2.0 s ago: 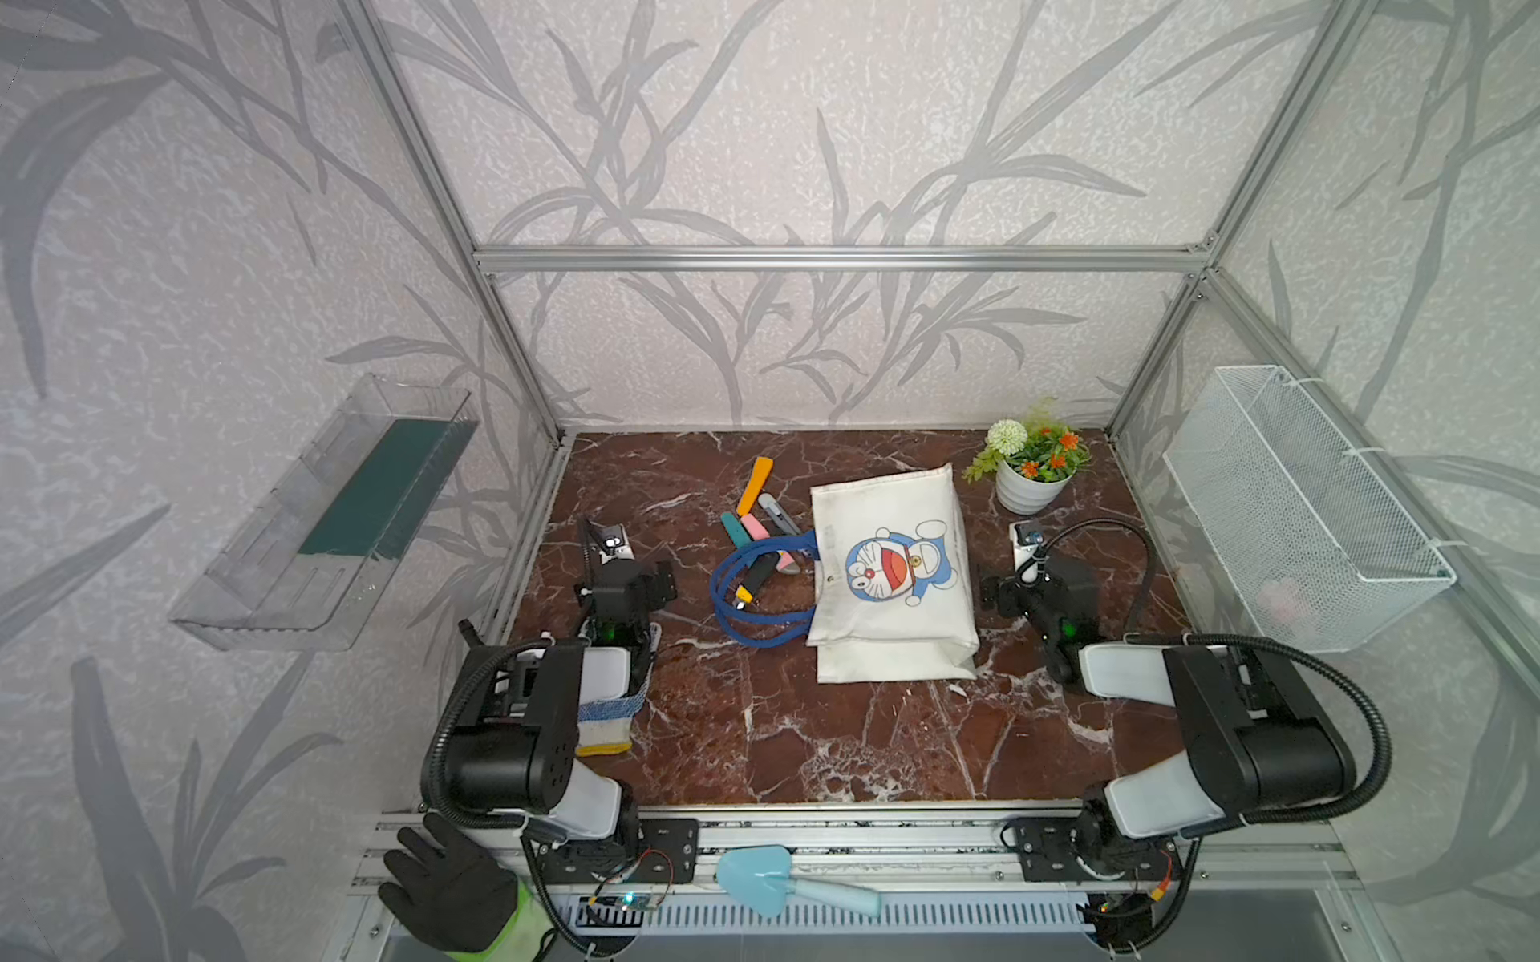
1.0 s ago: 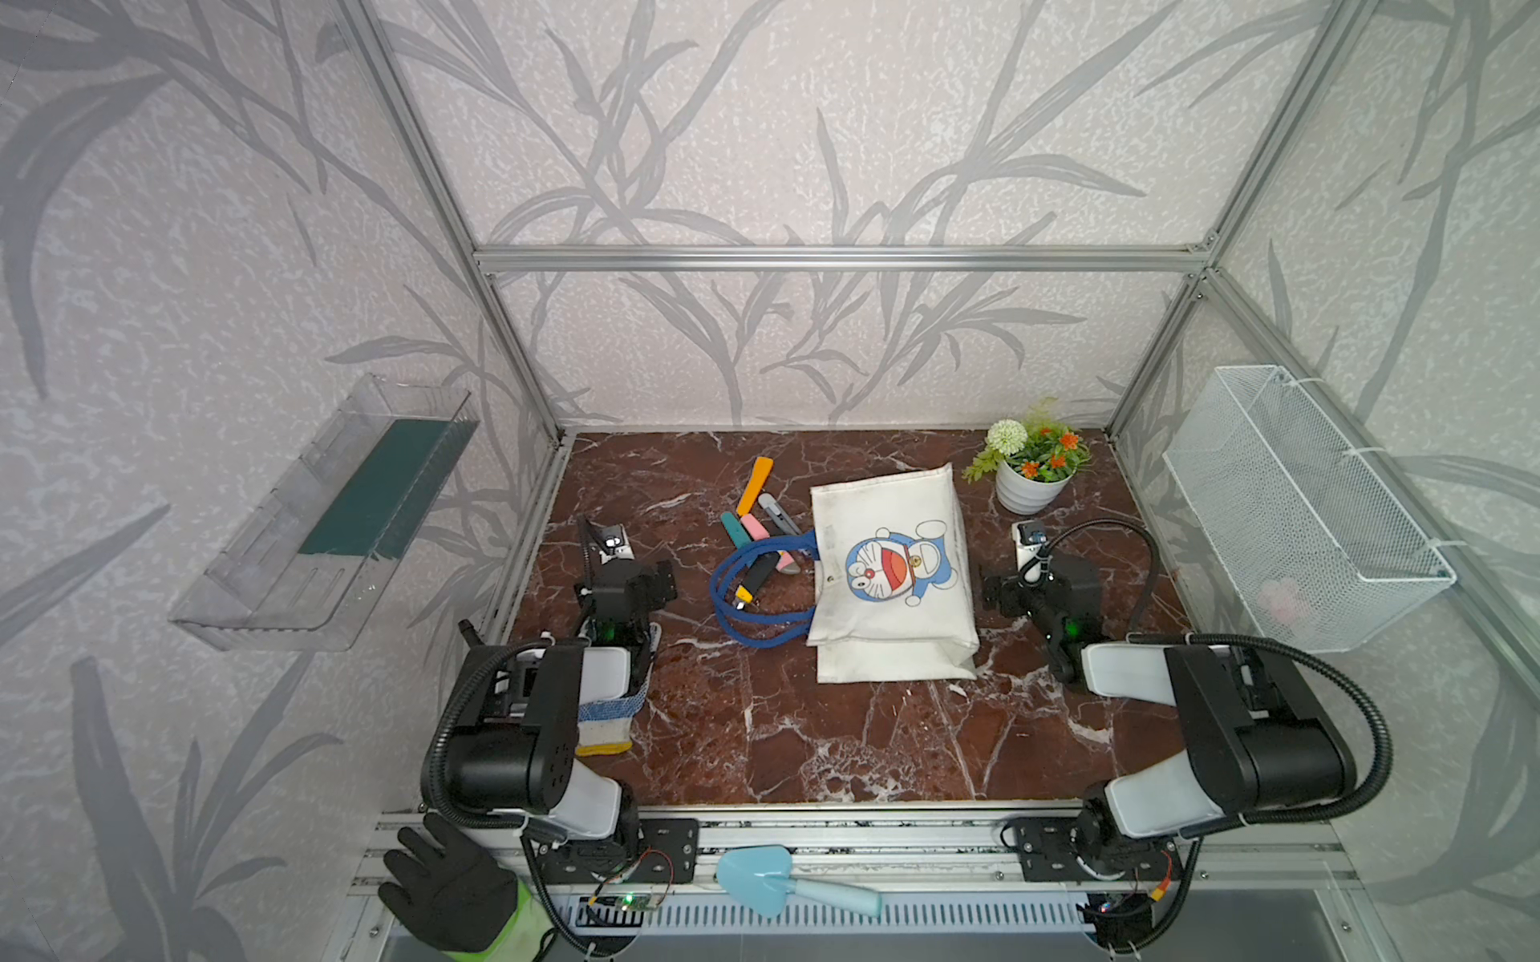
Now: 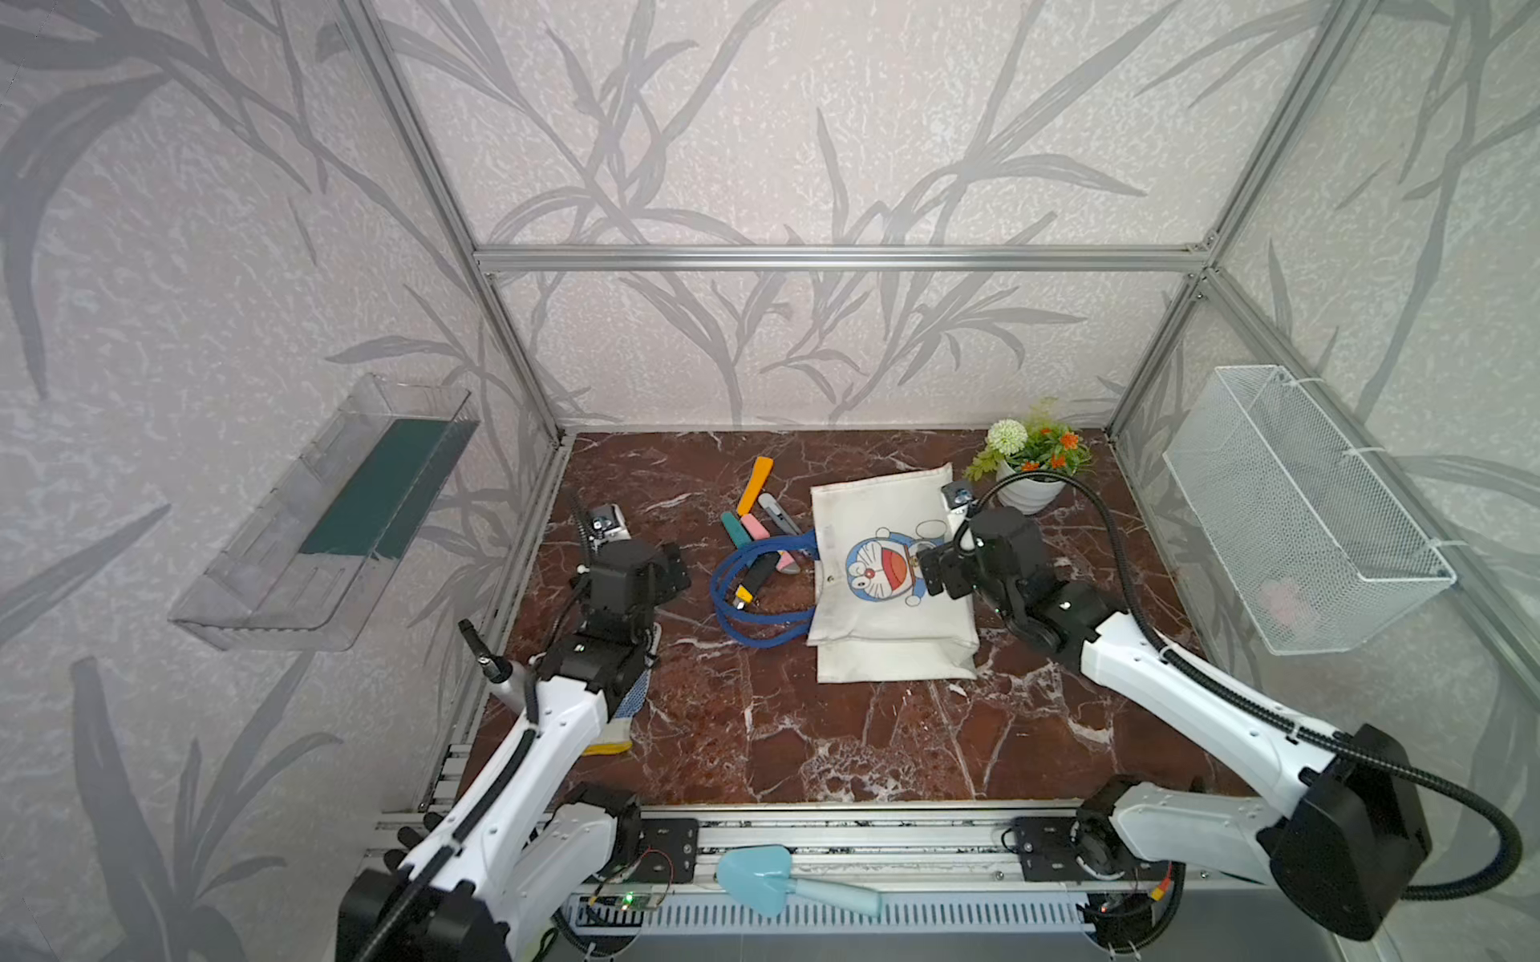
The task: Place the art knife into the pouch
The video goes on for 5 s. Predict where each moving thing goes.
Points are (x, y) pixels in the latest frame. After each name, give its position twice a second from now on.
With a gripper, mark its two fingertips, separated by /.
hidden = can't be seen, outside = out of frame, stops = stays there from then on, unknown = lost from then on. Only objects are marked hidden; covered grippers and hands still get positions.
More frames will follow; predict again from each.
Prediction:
white tote pouch with blue handles: (885, 575) (885, 575) (885, 575) (885, 575) (885, 575) (885, 575) (885, 575) (889, 574) (894, 573) (915, 569) (928, 566)
robot's left gripper: (603, 566)/(666, 545) (600, 626)/(659, 595) (598, 639)/(654, 604) (599, 643)/(655, 608) (598, 643)/(654, 609) (598, 643)/(654, 609) (597, 643)/(653, 609) (609, 641)/(661, 610) (639, 632)/(687, 602) (675, 614)/(721, 587) (747, 585)/(791, 564)
robot's right gripper: (923, 547)/(985, 522) (808, 636)/(841, 596) (750, 650)/(765, 623) (741, 646)/(752, 625) (746, 635)/(756, 615) (739, 619)/(748, 599) (750, 625)/(754, 616) (765, 595)/(768, 591) (813, 532)/(818, 529) (882, 502)/(888, 500) (902, 491)/(908, 489)

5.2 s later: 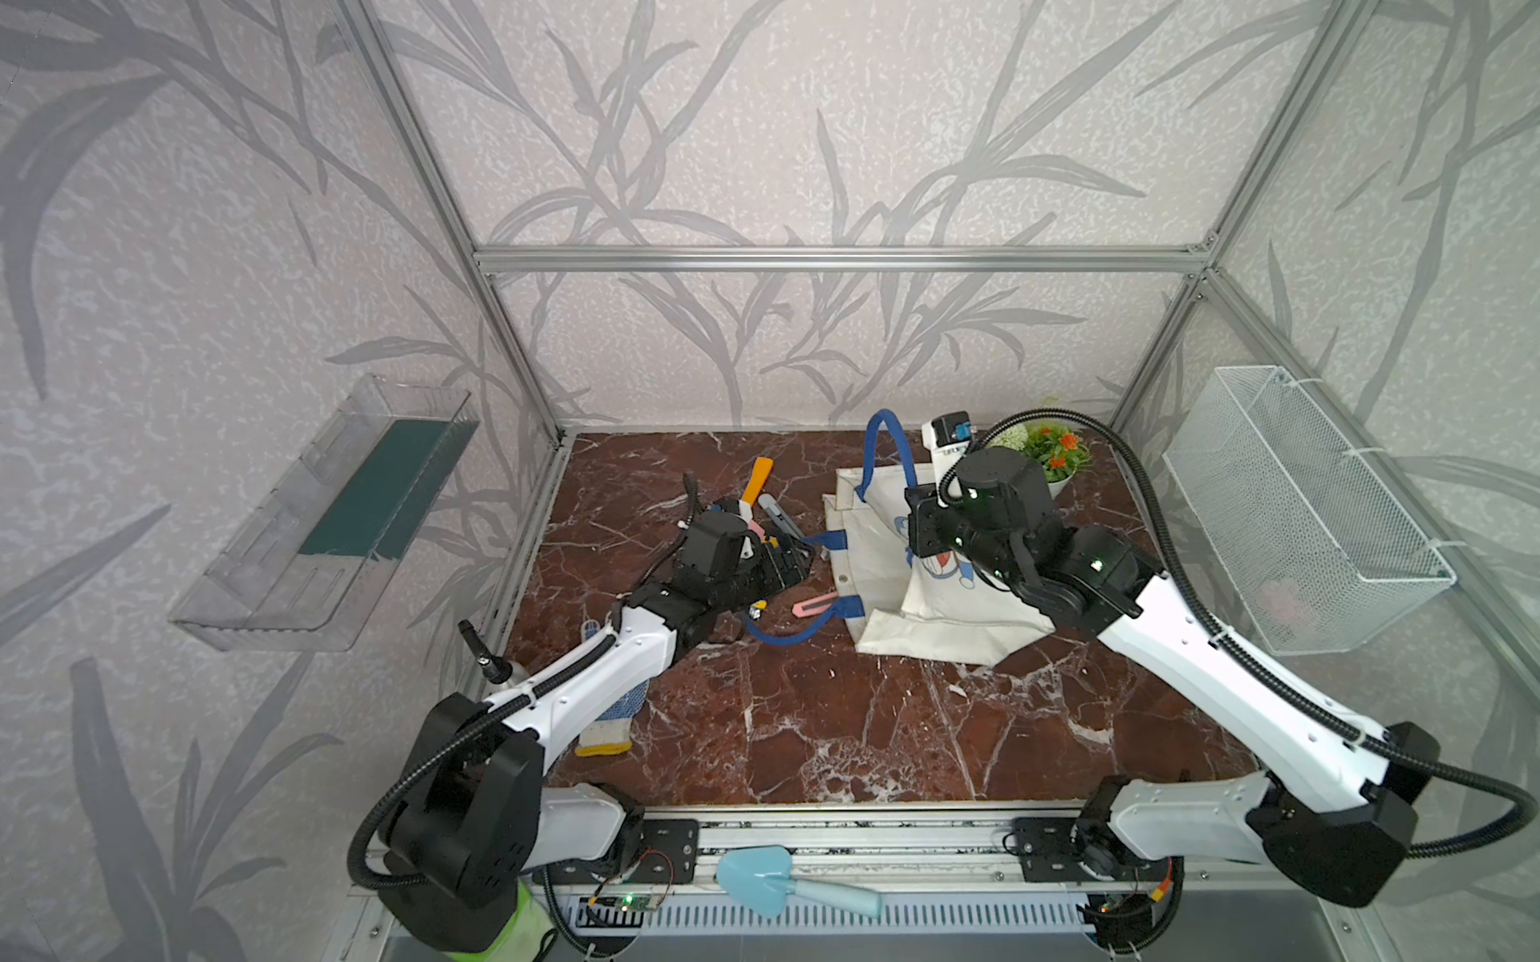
white tote pouch with blue handles: (929, 565) (934, 566) (938, 568) (944, 570) (941, 567) (934, 557) (931, 552) (937, 552) (951, 555) (978, 562) (984, 565)
robot's left gripper: (772, 575)/(814, 553) (817, 577)/(850, 557) (850, 575)/(874, 559) (868, 584)/(877, 578) (870, 563)/(871, 562) (887, 521)/(887, 521) (907, 515)/(907, 514) (909, 518)/(909, 517) (881, 525)/(897, 524) (819, 534)/(869, 539) (779, 614)/(822, 622)
robot's right gripper: (909, 490)/(915, 488) (918, 489)/(925, 487) (918, 493)/(924, 492) (923, 494)/(930, 493) (953, 505)/(959, 504) (987, 537)/(1044, 536) (986, 555)/(1047, 549) (982, 540)/(1018, 539) (1013, 537)/(1018, 537) (1043, 560)/(1049, 560) (1041, 559)/(1046, 560)

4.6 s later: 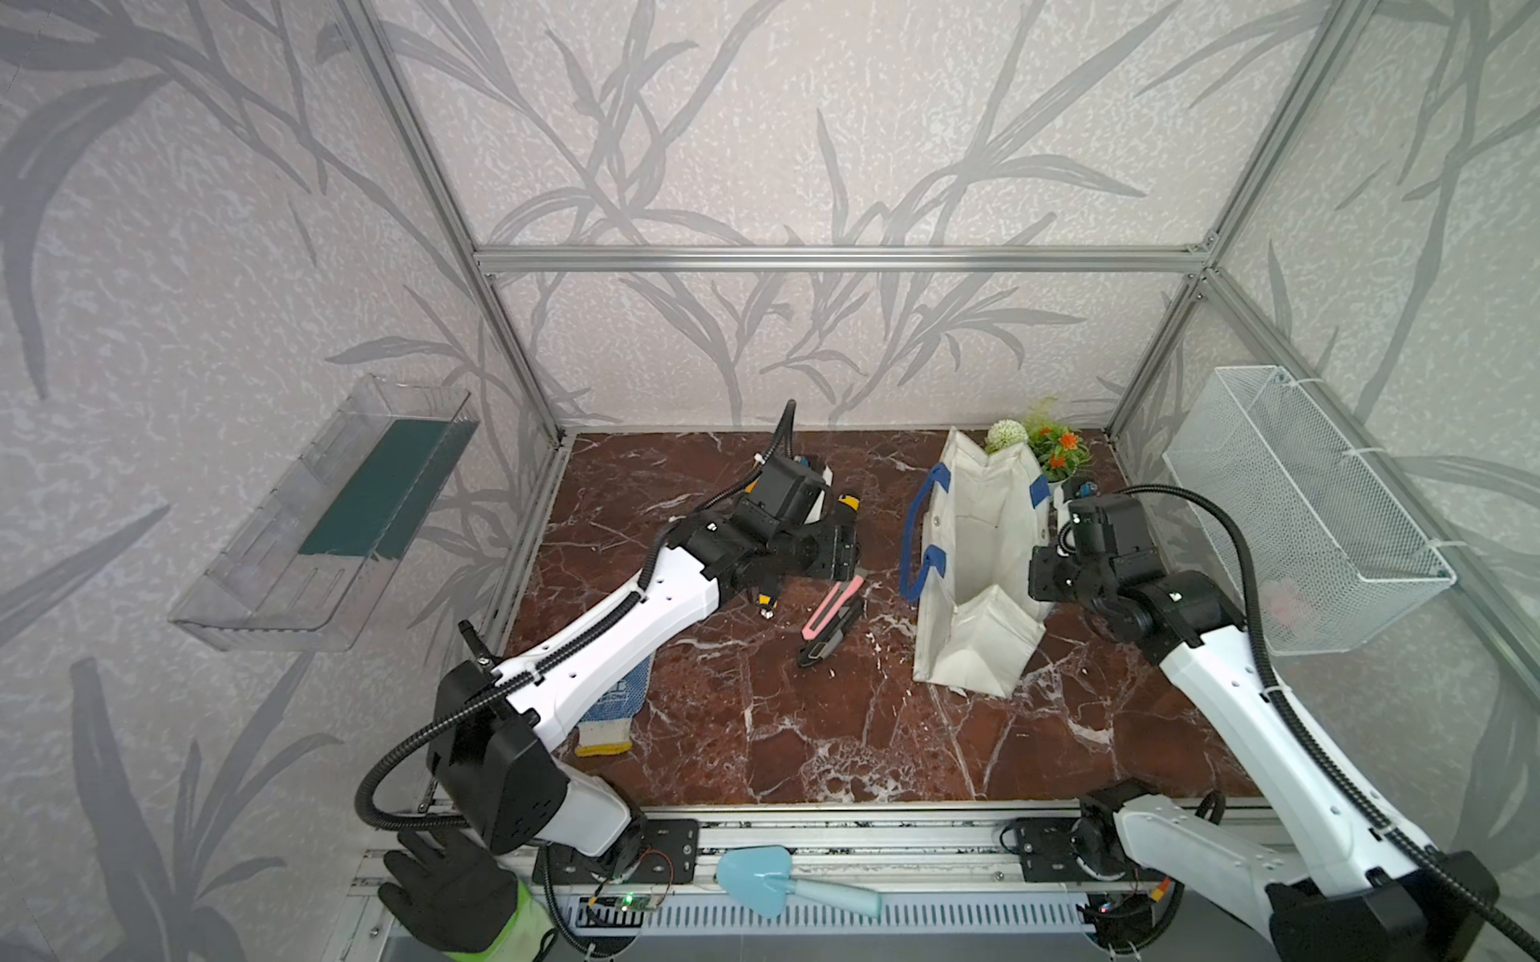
black art knife: (830, 635) (830, 635) (830, 635) hidden hidden hidden (840, 642) (840, 642) (836, 630) (843, 600) (857, 569)
robot's left gripper: (809, 547)/(859, 553) (780, 616)/(821, 625) (790, 641)/(828, 653) (789, 651)/(823, 665) (801, 654)/(825, 665) (806, 647)/(835, 662) (822, 637)/(850, 652) (829, 638)/(844, 646) (820, 629)/(835, 636) (823, 598)/(839, 604) (859, 540)/(877, 545)
robot's right gripper: (1043, 559)/(1048, 560) (1035, 560)/(1041, 560) (1023, 567)/(1028, 567) (1024, 569)/(1029, 569) (1027, 572)/(1032, 572) (1028, 573)/(1033, 573) (1029, 574)/(1033, 575) (1029, 574)/(1034, 575) (1028, 574)/(1033, 574) (1018, 572)/(1023, 572) (997, 569)/(1001, 569)

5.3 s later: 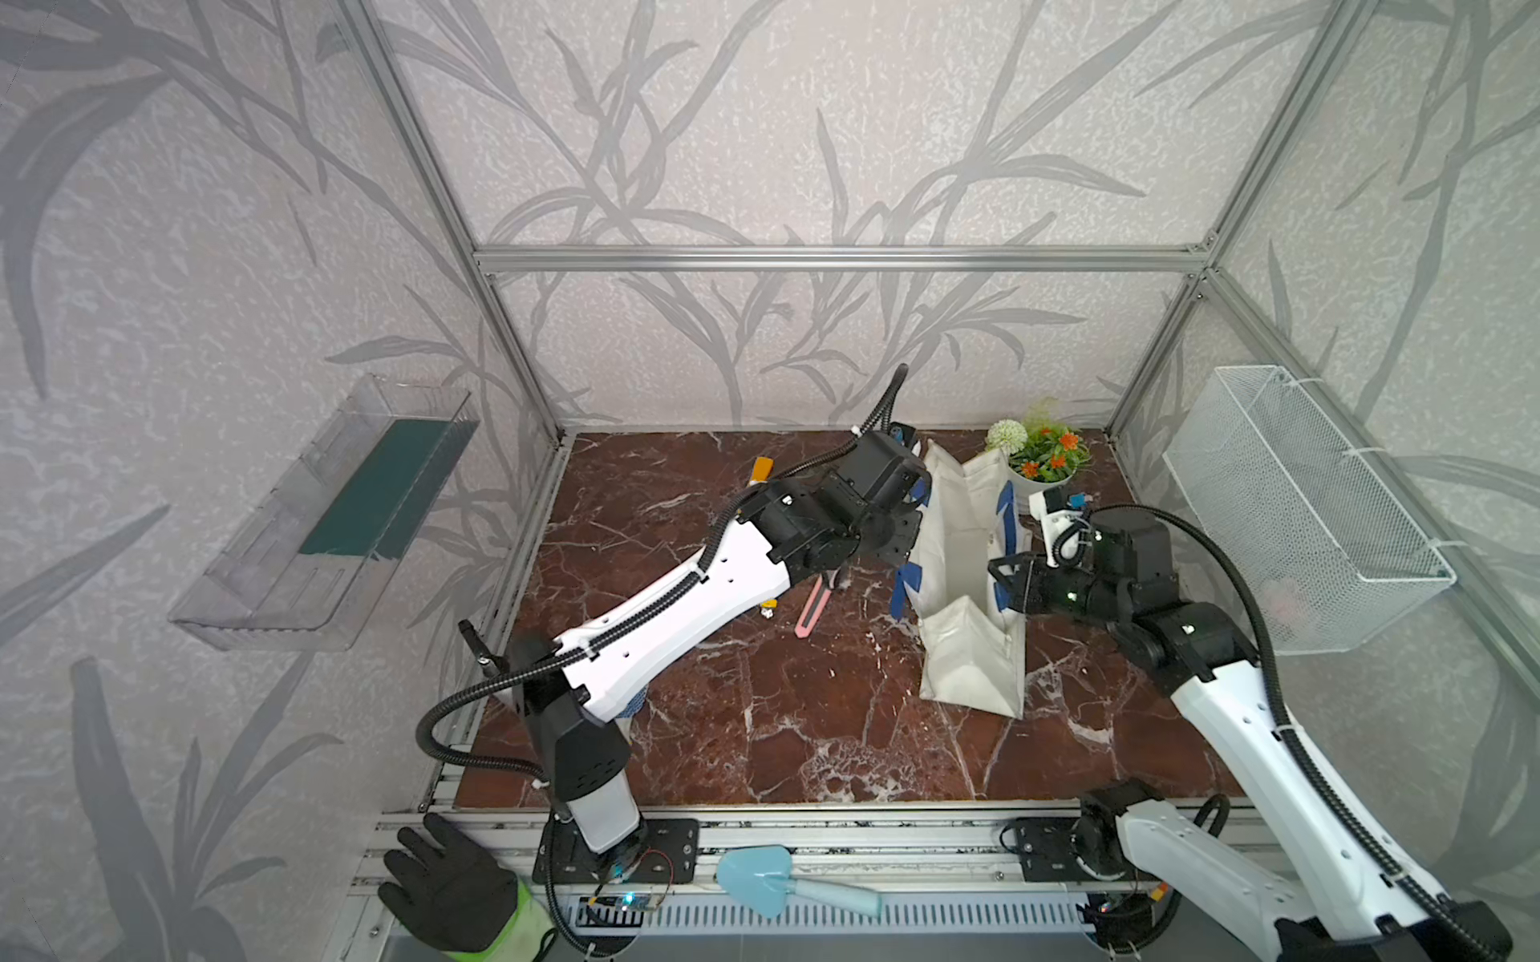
black art knife: (873, 548) (918, 560) (953, 583) (951, 595) (954, 602) stops
robot's left gripper: (888, 517)/(906, 524) (936, 535)/(953, 542) (946, 541)/(989, 559) (923, 528)/(976, 552) (838, 507)/(900, 531) (762, 550)/(818, 560) (787, 569)/(825, 574) (809, 559)/(839, 562) (814, 569)/(841, 571) stops
robot's right gripper: (988, 566)/(991, 566) (988, 562)/(992, 562) (992, 565)/(996, 566) (1001, 568)/(1005, 568) (1010, 574)/(1014, 574) (1018, 581)/(1022, 581) stops

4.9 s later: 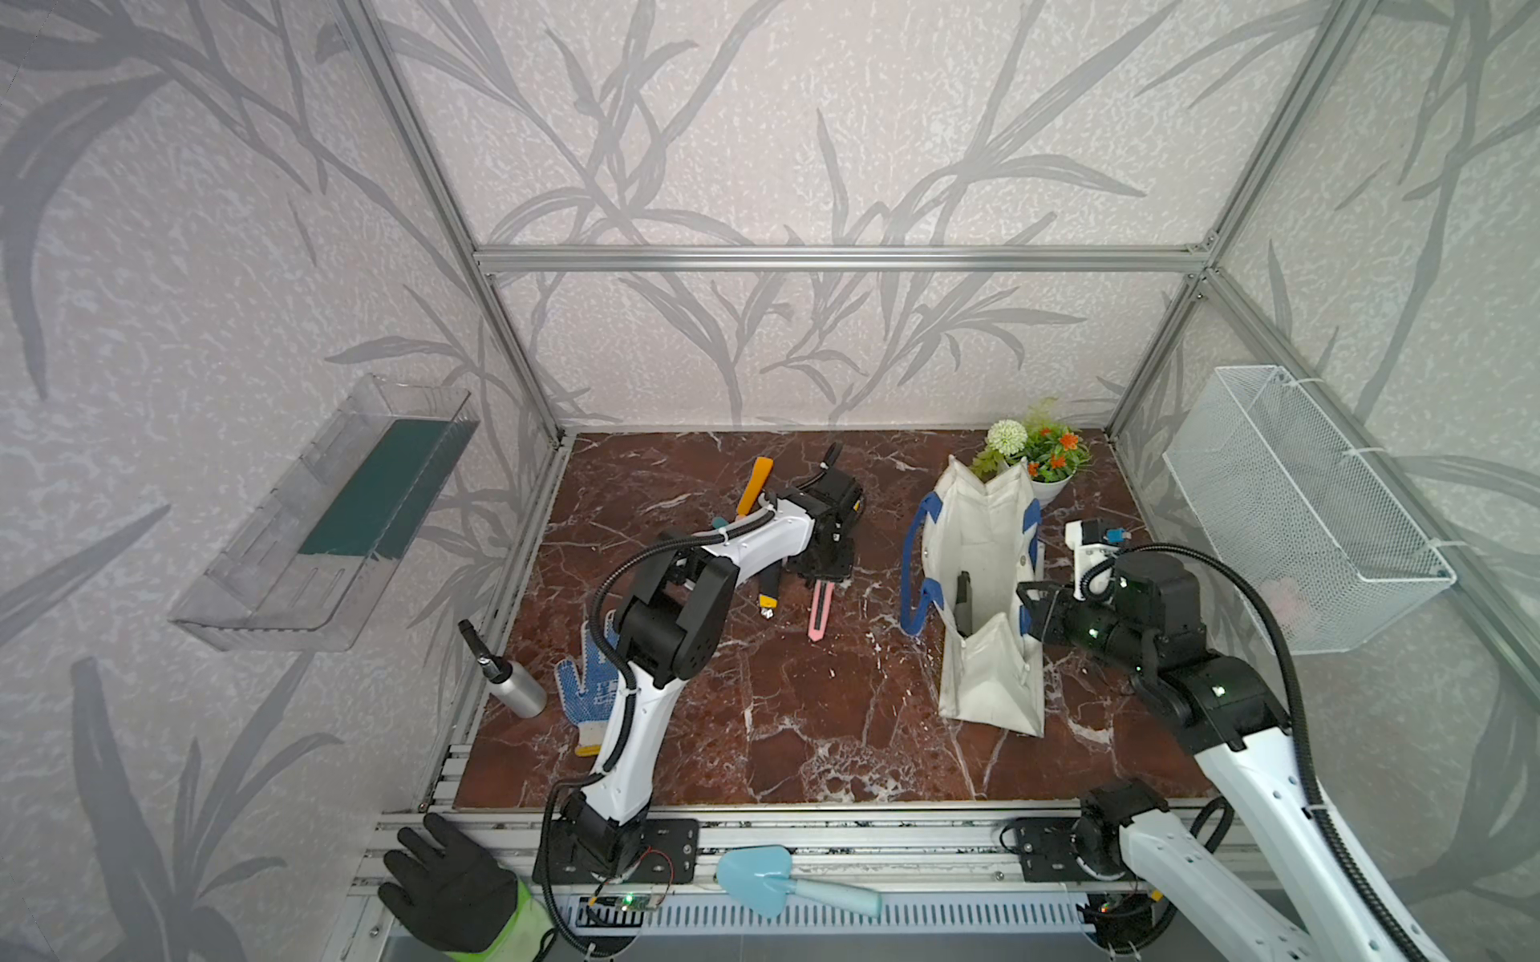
pink art knife with dark slider: (823, 604) (831, 597) (845, 599) (857, 597) (853, 601) (844, 603) (869, 565) (937, 527) (955, 566) (991, 608) (991, 608)
robot's left gripper: (822, 574)/(838, 575) (829, 569)/(843, 570) (843, 574)/(859, 576) (856, 573)/(869, 575) (860, 576)/(865, 577) (841, 582)/(846, 583) (877, 527)/(884, 528) (955, 481)/(962, 482) (966, 525)/(979, 528) (936, 512)/(989, 530) (869, 493)/(933, 513)

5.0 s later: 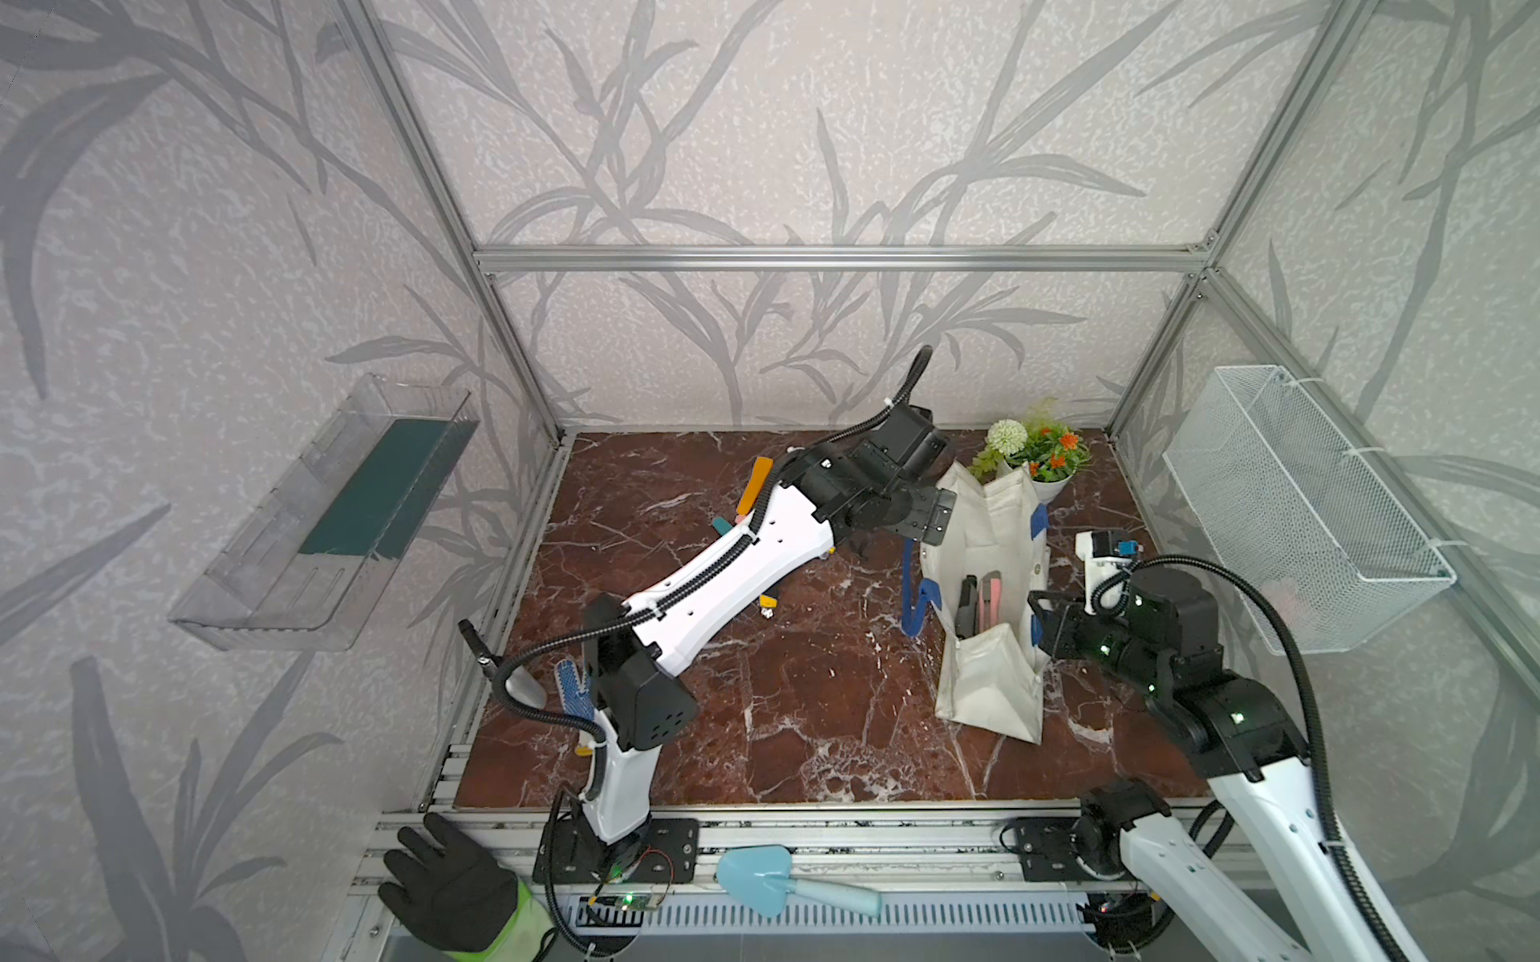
black and yellow art knife: (770, 577) (770, 577) (770, 577) (770, 577) (768, 577) (769, 575) (772, 572) (816, 546) (883, 491) (929, 521) (951, 582)
robot's left gripper: (874, 493)/(938, 513) (751, 506)/(814, 507) (732, 543)/(774, 537) (745, 566)/(779, 562) (754, 561)/(783, 559) (759, 565)/(777, 564) (767, 556)/(786, 556) (813, 522)/(833, 523) (884, 469)/(906, 471) (938, 500)/(959, 505) (950, 539)/(992, 551)
robot's right gripper: (1028, 597)/(1032, 597) (1030, 599)/(1034, 599) (1030, 604)/(1034, 604) (1030, 607)/(1034, 607) (1028, 604)/(1033, 605) (1027, 604)/(1032, 604) (1021, 602)/(1025, 602) (999, 590)/(1003, 590) stops

